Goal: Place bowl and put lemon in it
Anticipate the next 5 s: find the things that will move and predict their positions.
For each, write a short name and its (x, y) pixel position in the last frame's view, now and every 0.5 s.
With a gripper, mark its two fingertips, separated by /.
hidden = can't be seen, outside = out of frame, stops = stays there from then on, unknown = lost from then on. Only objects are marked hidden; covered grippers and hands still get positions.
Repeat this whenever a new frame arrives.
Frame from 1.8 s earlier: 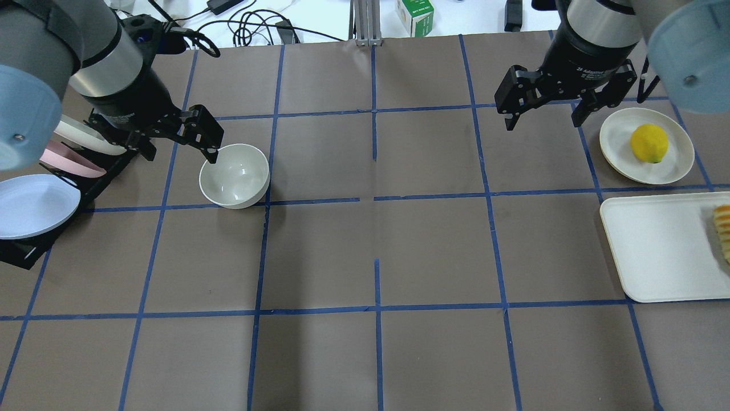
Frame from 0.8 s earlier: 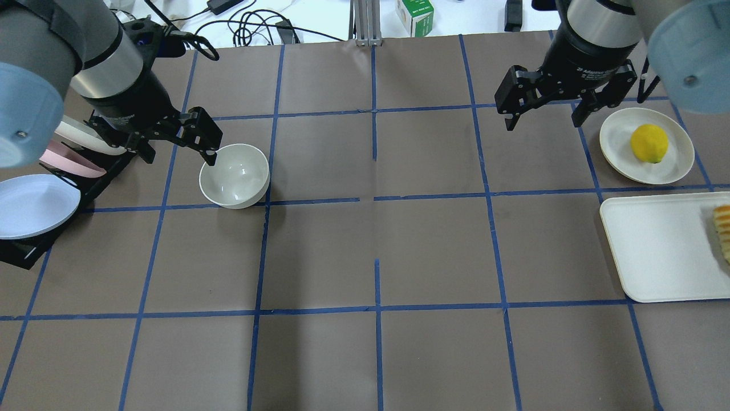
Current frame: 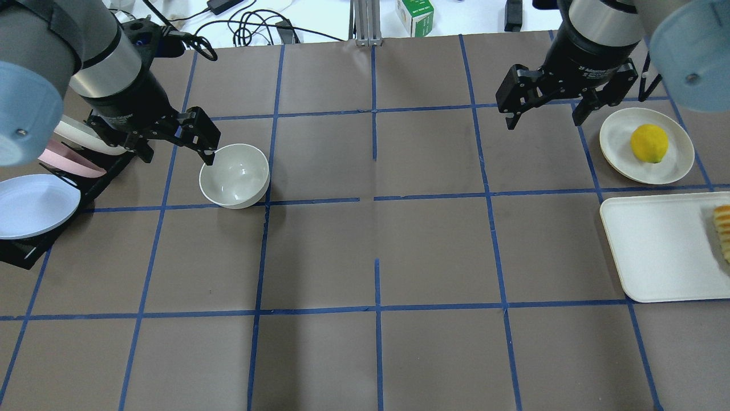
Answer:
white bowl: (234, 176) (234, 176) (234, 176) (234, 176) (234, 176) (233, 173) (248, 152) (291, 137) (335, 159) (372, 177) (371, 181)
yellow lemon: (649, 143) (649, 143) (649, 143) (649, 143) (649, 143) (650, 141) (667, 131) (708, 116) (677, 118) (635, 120) (558, 122)
robot's left gripper: (149, 157)/(204, 158) (130, 142)/(180, 140) (153, 144)/(195, 145) (185, 159)/(221, 157) (197, 168)/(227, 167) (212, 167)/(219, 167) (216, 155)/(216, 155) (268, 147)/(268, 147) (329, 166)/(329, 166) (340, 185)/(340, 185) (337, 187)/(337, 187)
robot's right gripper: (523, 121)/(583, 116) (613, 110)/(668, 103) (664, 123)/(711, 114) (642, 146)/(680, 140) (636, 153)/(671, 148) (639, 151)/(664, 148) (661, 136)/(687, 135) (704, 127)/outside (695, 132)/outside (614, 127)/(649, 129) (526, 129)/(562, 132)

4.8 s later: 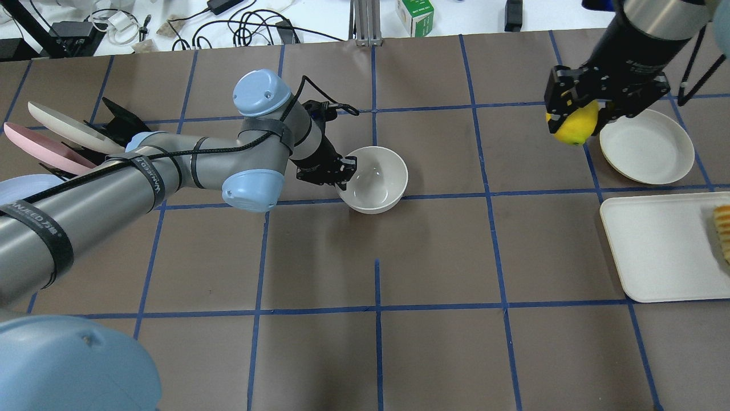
yellow lemon: (574, 121) (528, 124) (469, 135) (408, 147) (375, 165) (370, 180) (370, 188) stops
robot's left gripper: (341, 186)/(341, 186) (323, 184)/(342, 182) (269, 147)/(312, 147) (196, 128)/(246, 131) (156, 156)/(211, 158) (136, 159)/(192, 157) (158, 159)/(212, 160) (167, 160)/(222, 162) stops
robot's right gripper: (552, 129)/(588, 131) (501, 132)/(537, 134) (484, 131)/(519, 134) (399, 146)/(430, 148) (358, 168)/(385, 169) (358, 183)/(382, 184) (358, 189)/(383, 189) (349, 171)/(390, 172) (361, 132)/(413, 136) (408, 127)/(468, 132) (493, 112)/(554, 110)

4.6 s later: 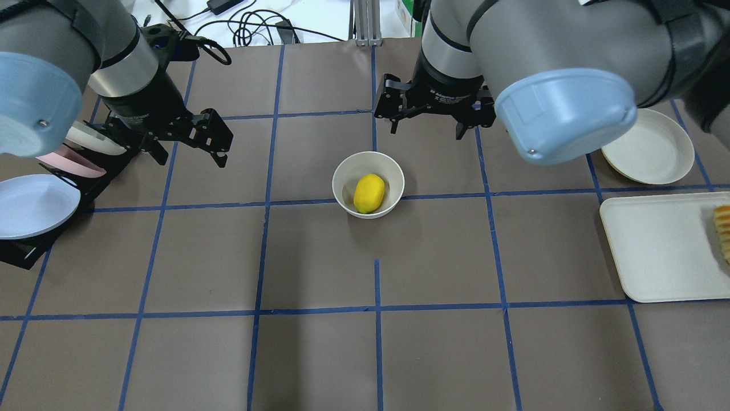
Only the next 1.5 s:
robot's right gripper: (414, 126)/(474, 130) (501, 113)/(563, 110) (518, 120)/(581, 116) (519, 121)/(582, 116)

